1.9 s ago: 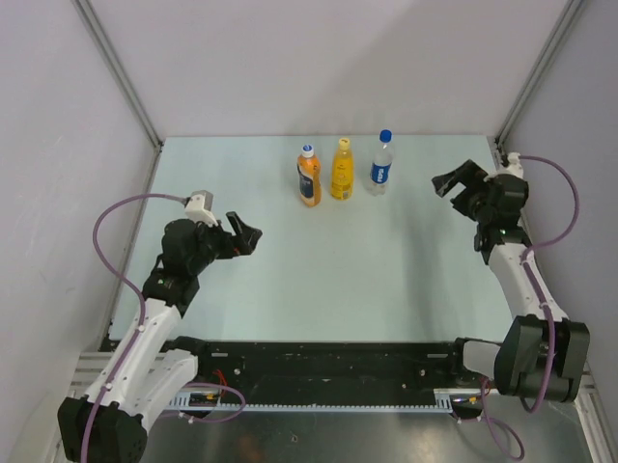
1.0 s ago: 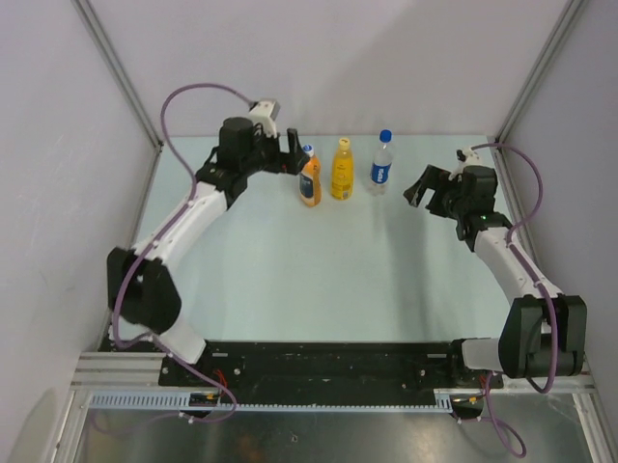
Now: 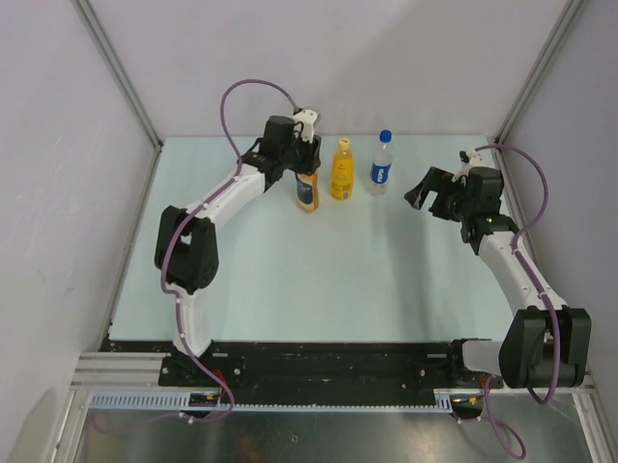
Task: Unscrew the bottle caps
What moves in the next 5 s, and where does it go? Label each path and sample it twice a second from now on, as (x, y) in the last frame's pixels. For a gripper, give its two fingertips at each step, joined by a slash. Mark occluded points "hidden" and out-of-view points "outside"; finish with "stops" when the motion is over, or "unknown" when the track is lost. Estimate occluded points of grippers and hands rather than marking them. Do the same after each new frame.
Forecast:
orange bottle with dark blue label: (307, 183) (305, 210) (319, 240) (320, 241) (327, 226) (350, 186) (354, 174) (351, 175) (329, 188) (318, 218) (315, 245)
white bottle cap with blue top: (308, 154) (289, 181) (297, 205) (299, 199) (313, 180) (358, 134) (368, 121) (364, 123) (344, 143) (337, 179) (335, 208)
robot's left gripper: (307, 158)/(320, 163) (301, 177)/(312, 185) (317, 200)/(323, 209) (318, 202)/(324, 211) (285, 177)/(308, 197) (303, 197)/(324, 213) (345, 204)/(360, 222) (355, 206)/(364, 216) (327, 213)/(340, 225) (297, 244)/(314, 254) (288, 271)/(304, 283)
robot's right gripper: (406, 195)/(432, 203) (348, 203)/(371, 196) (303, 235)/(316, 213) (301, 242)/(307, 227) (305, 230)/(313, 217) (340, 172)/(349, 169) (339, 163)/(346, 162) (338, 165)/(345, 162) (354, 166)/(368, 156) (338, 164)/(358, 165) (321, 184)/(340, 188)

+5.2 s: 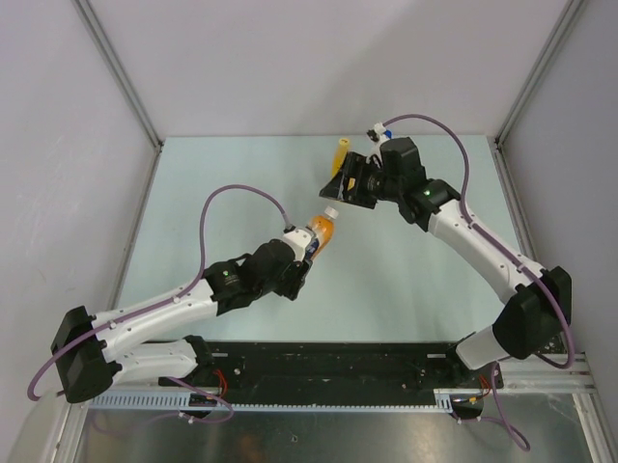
orange bottle with dark blue label: (312, 249) (312, 248) (315, 242) (322, 229) (330, 238) (337, 259) (330, 238) (323, 221) (316, 216) stops
white bottle cap with blue top: (331, 212) (330, 212) (332, 206) (339, 193) (349, 199) (361, 219) (351, 200) (342, 185) (336, 183) stops
robot's left gripper: (286, 271)/(303, 282) (286, 270)/(302, 281) (286, 269)/(303, 279) (303, 253)/(321, 264) (323, 258)/(335, 274) (335, 277)/(338, 299) (332, 256)/(339, 277) (309, 243)/(324, 258) (289, 236)/(308, 248) (284, 238)/(303, 250) (285, 240)/(303, 252)
robot's right gripper: (321, 193)/(340, 198) (320, 206)/(332, 210) (320, 204)/(328, 206) (330, 179)/(337, 180) (340, 189)/(343, 183) (352, 223)/(349, 210) (365, 211)/(365, 178) (355, 178)/(364, 161) (331, 167)/(350, 166) (331, 176)/(343, 178) (328, 179)/(336, 180)

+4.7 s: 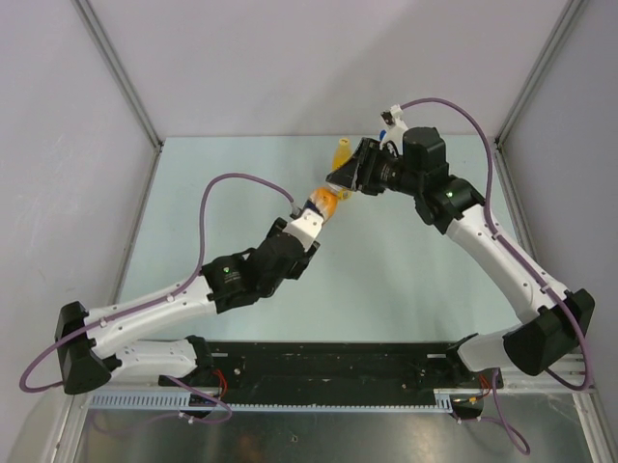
orange bottle with dark blue label: (315, 216) (315, 217) (320, 219) (326, 235) (333, 252) (333, 250) (329, 240) (323, 221) (326, 211) stops
white bottle cap with blue top: (334, 186) (334, 187) (339, 185) (346, 197) (353, 210) (350, 211) (345, 204) (339, 185) (345, 179) (346, 182) (346, 184)
robot's left gripper: (285, 239)/(303, 251) (285, 240)/(303, 252) (295, 241)/(313, 253) (314, 251)/(328, 268) (332, 271)/(337, 292) (337, 275)/(339, 297) (331, 260)/(336, 282) (312, 242)/(325, 258) (302, 236)/(320, 249) (297, 236)/(315, 248) (296, 238)/(315, 250)
robot's right gripper: (328, 178)/(339, 180) (328, 179)/(335, 180) (331, 178)/(337, 176) (338, 189)/(340, 182) (347, 213)/(345, 202) (350, 217)/(347, 205) (366, 200)/(361, 169) (354, 166)/(362, 154) (345, 163)/(364, 166) (343, 173)/(356, 176) (341, 177)/(347, 178)

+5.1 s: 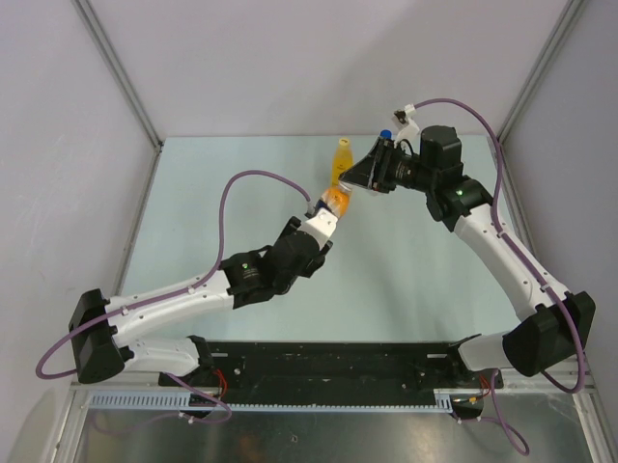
orange bottle with dark blue label: (327, 213) (324, 218) (327, 241) (332, 251) (327, 239) (319, 226) (315, 220) (314, 218) (314, 219) (316, 218) (331, 238)
white bottle cap with blue top: (346, 184) (343, 186) (346, 201) (352, 213) (346, 201) (338, 190) (334, 188) (333, 188) (332, 189) (333, 188) (349, 198)
robot's left gripper: (297, 238)/(315, 250) (303, 244)/(321, 257) (322, 258)/(332, 277) (331, 270)/(335, 291) (324, 255)/(332, 274) (307, 246)/(320, 261) (288, 237)/(306, 251) (283, 237)/(301, 250) (282, 238)/(299, 251) (294, 242)/(311, 256) (327, 255)/(338, 275)
robot's right gripper: (340, 177)/(346, 178) (337, 180)/(342, 178) (342, 201)/(342, 192) (349, 215)/(346, 204) (347, 200)/(348, 171) (347, 181)/(356, 159) (332, 174)/(351, 172) (323, 181)/(340, 182) (325, 185)/(331, 185) (326, 183)/(331, 180) (339, 200)/(340, 189)

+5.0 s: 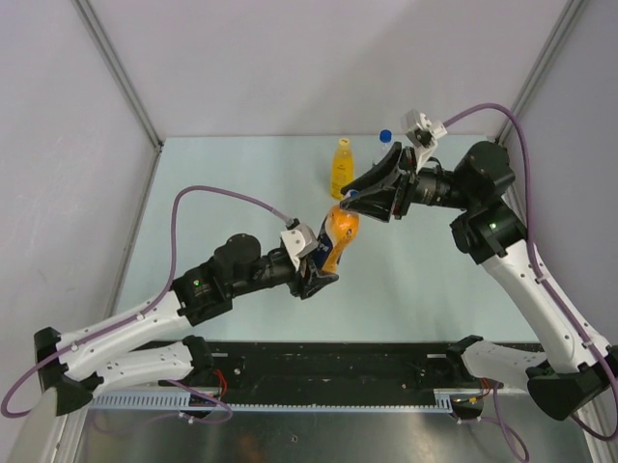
orange bottle with dark blue label: (332, 240) (335, 249) (329, 243) (321, 235) (311, 224) (302, 218) (303, 219) (303, 220) (306, 232) (296, 248) (292, 261)
white bottle cap with blue top: (351, 199) (353, 210) (348, 206) (338, 200) (327, 193) (318, 189) (318, 190) (323, 184) (344, 164) hidden hidden
robot's left gripper: (329, 257)/(339, 277) (337, 267)/(343, 289) (328, 256)/(337, 277) (315, 254)/(328, 272) (291, 242)/(308, 255) (283, 241)/(301, 253) (282, 240)/(300, 253) (284, 241)/(302, 253) (289, 256)/(306, 269) (292, 274)/(307, 285) (289, 290)/(303, 300)
robot's right gripper: (340, 202)/(340, 191) (344, 218)/(341, 201) (340, 224)/(338, 186) (331, 205)/(339, 172) (320, 179)/(343, 166) (312, 188)/(329, 182) (314, 189)/(320, 187) (315, 185)/(321, 183) (347, 160)/(354, 158) (355, 212)/(362, 211) (353, 276)/(360, 275)

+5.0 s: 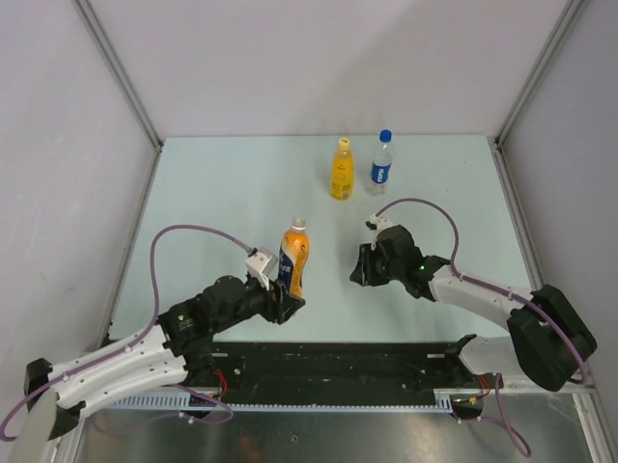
orange bottle with dark blue label: (293, 261) (298, 266) (304, 269) (311, 270) (316, 271) (327, 263) (352, 247) (376, 232) (384, 229) (387, 230) (380, 234)
white bottle cap with blue top: hidden (337, 271) (339, 265) (340, 262) (338, 262) (334, 261) (329, 260) (326, 259) (327, 259) stops
robot's left gripper: (290, 291)/(304, 300) (292, 295)/(307, 305) (292, 298)/(307, 309) (300, 295)/(313, 306) (305, 294)/(318, 307) (302, 287)/(323, 307) (299, 270)/(323, 291) (298, 271)/(323, 291) (296, 278)/(322, 296) stops
robot's right gripper: (352, 277)/(360, 276) (339, 273)/(365, 268) (339, 264)/(363, 259) (329, 244)/(341, 239) (321, 235)/(324, 234) (321, 234)/(326, 232) (351, 222)/(358, 220) (386, 202)/(396, 201) (392, 195)/(402, 194) (390, 198)/(400, 198) (375, 205)/(403, 206)

